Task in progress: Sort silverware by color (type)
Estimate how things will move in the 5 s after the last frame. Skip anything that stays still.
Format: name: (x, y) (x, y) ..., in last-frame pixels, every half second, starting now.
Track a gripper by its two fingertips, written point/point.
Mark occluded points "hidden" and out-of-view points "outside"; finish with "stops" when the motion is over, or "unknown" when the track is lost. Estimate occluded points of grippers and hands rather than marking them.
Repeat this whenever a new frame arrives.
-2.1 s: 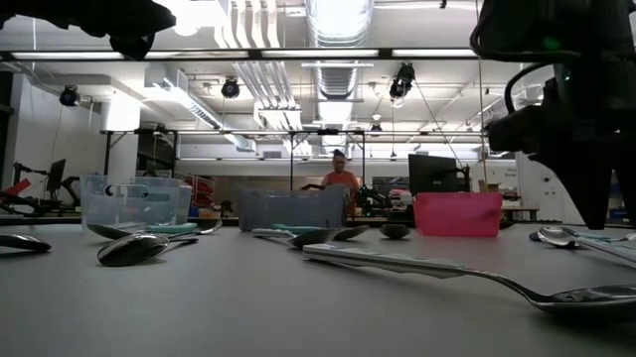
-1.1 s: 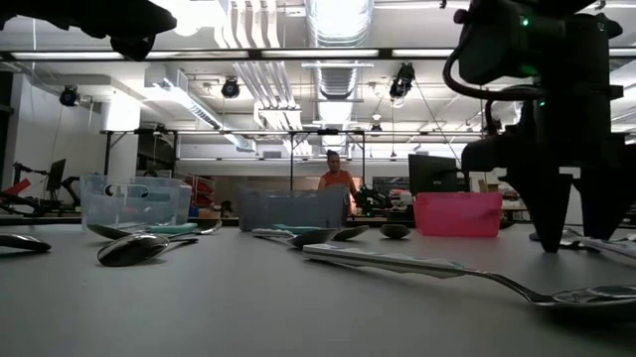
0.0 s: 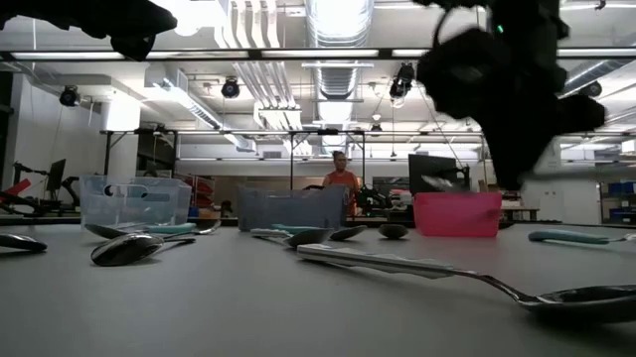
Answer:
spoon with white patterned handle: (517, 180) (396, 108) (357, 123) (318, 138) (308, 147) (316, 166) (315, 176) (310, 191) (306, 203) stops
robot's left gripper: (174, 22)/(171, 20) (175, 11)/(173, 8) (179, 18)/(176, 16) (185, 25)/(184, 23) (184, 34)/(183, 33) (184, 37)/(183, 36) (184, 37)/(183, 36) (184, 37)/(183, 35) (184, 37)/(183, 36) (184, 37)/(183, 35) (178, 55)/(177, 52)
robot's right gripper: (506, 186)/(508, 187) (374, 114)/(375, 115) (327, 128)/(327, 128) (307, 141)/(307, 141) (299, 151)/(300, 151) (307, 169)/(307, 169) (306, 174)/(307, 174) (306, 174)/(307, 174) (306, 174)/(307, 174) (303, 164)/(304, 164) (263, 122)/(263, 122)

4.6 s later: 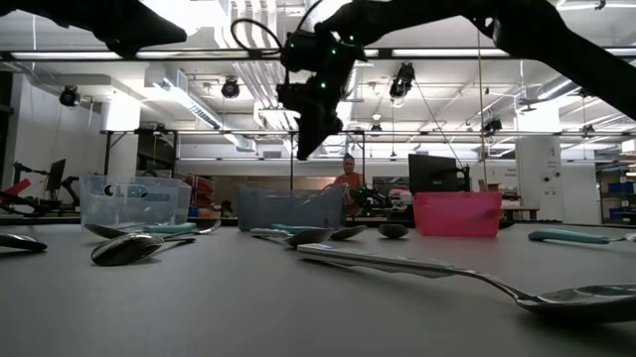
robot's left gripper: (184, 37)/(183, 35) (178, 63)/(177, 60) (190, 42)/(188, 37) (205, 61)/(204, 55) (222, 54)/(222, 49) (249, 41)/(250, 36) (256, 60)/(257, 55) (255, 65)/(256, 61) (182, 124)/(183, 122) (138, 103)/(138, 103) (141, 106)/(141, 106)
robot's right gripper: (300, 159)/(301, 159) (254, 117)/(255, 117) (248, 99)/(248, 99) (283, 59)/(283, 60) (308, 51)/(308, 51) (310, 52)/(310, 52) (312, 50)/(312, 50) (314, 55)/(314, 55) (346, 63)/(346, 63) (356, 76)/(355, 77) (381, 108)/(381, 111)

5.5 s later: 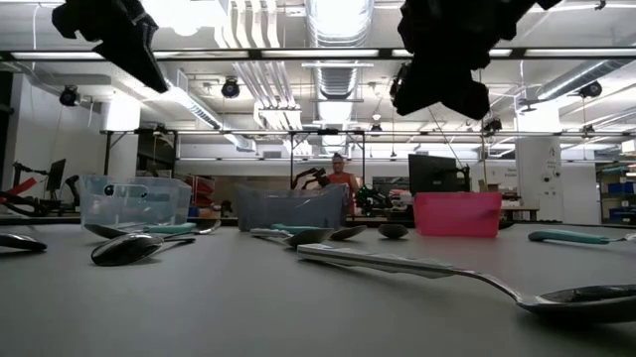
plain silver spoon: (140, 248) (140, 248) (140, 248) (140, 248) (140, 248) (140, 248) (168, 248) (182, 246) (187, 240) (213, 137) (223, 5)
robot's left gripper: (165, 90)/(164, 90) (141, 99)/(141, 99) (121, 114)/(121, 114) (151, 125)/(151, 125) (162, 173)/(150, 174) (180, 213)/(158, 226) (195, 230)/(174, 243) (202, 249)/(188, 258) (199, 244)/(198, 244) (215, 138)/(214, 138) outside
robot's right gripper: (396, 108)/(398, 112) (388, 99)/(390, 103) (370, 78)/(370, 82) (427, 48)/(424, 51) outside outside outside outside outside outside outside

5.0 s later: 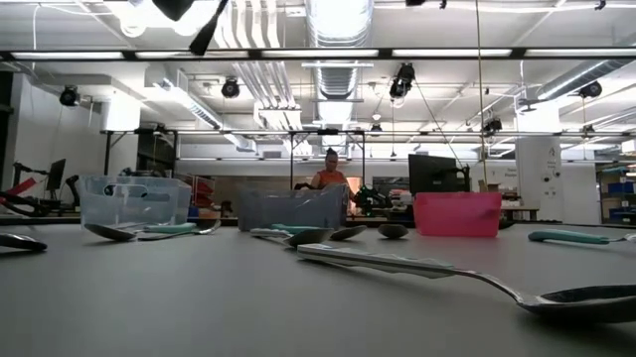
plain silver spoon: (223, 5) (245, 3) (297, 6) (308, 4) (319, 2) (332, 19) (330, 32) (319, 40) (306, 48) stops
robot's left gripper: outside outside outside outside outside (305, 12)/(314, 0) (295, 35)/(308, 29) (305, 30)/(318, 26) (317, 46)/(329, 44) (315, 42)/(323, 40) (319, 40)/(320, 40)
robot's right gripper: outside outside outside outside outside outside (332, 4)/(332, 4) (329, 17)/(329, 17) stops

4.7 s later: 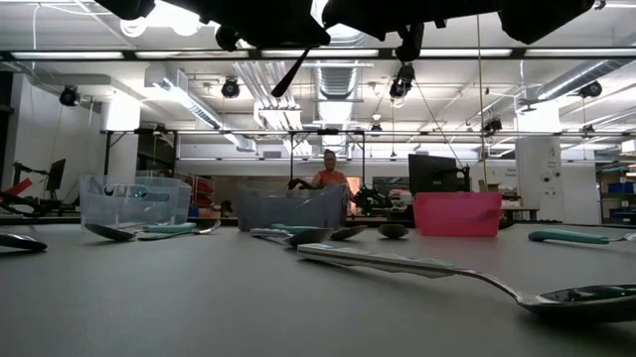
plain silver spoon: (309, 48) (309, 49) (305, 49) (254, 64) (198, 98) (144, 136) (123, 165) (128, 180) (134, 185) (137, 190) (133, 198)
robot's left gripper: (316, 41)/(322, 39) (319, 41)/(320, 41) (318, 40)/(318, 40) (271, 58)/(271, 58) (179, 122)/(179, 122) (146, 152)/(146, 152) (130, 180)/(130, 180) (133, 194)/(133, 194) (144, 197)/(144, 197) (146, 202)/(146, 202) (141, 210)/(141, 210)
robot's right gripper: (325, 15)/(326, 15) (325, 16)/(325, 17) (322, 7)/(332, 18) (337, 4)/(350, 20) (347, 22)/(359, 33) (348, 28)/(360, 38) (349, 30)/(361, 40) (349, 31)/(361, 40) (350, 40)/(362, 48) stops

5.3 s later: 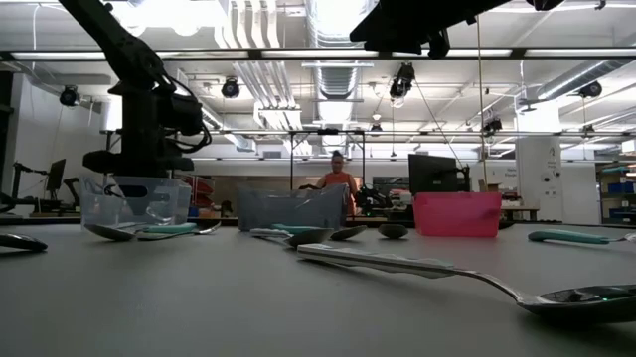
plain silver spoon: (130, 201) (132, 203) (133, 204) (133, 209) (133, 215) stops
robot's left gripper: (136, 213)/(137, 213) (145, 212)/(146, 212) (143, 214)/(145, 214) (142, 214)/(145, 214) (158, 189)/(162, 188) (199, 114)/(202, 114) (206, 74)/(206, 73) (213, 57)/(212, 55) (223, 40)/(222, 39) stops
robot's right gripper: (350, 40)/(362, 48) (350, 40)/(362, 48) (350, 40)/(362, 48) (350, 41)/(362, 48) (350, 41)/(362, 49) (362, 85)/(375, 95) (366, 98)/(376, 111) (419, 147)/(431, 159) (575, 201)/(589, 199) (559, 200)/(571, 197) (562, 222)/(575, 219)

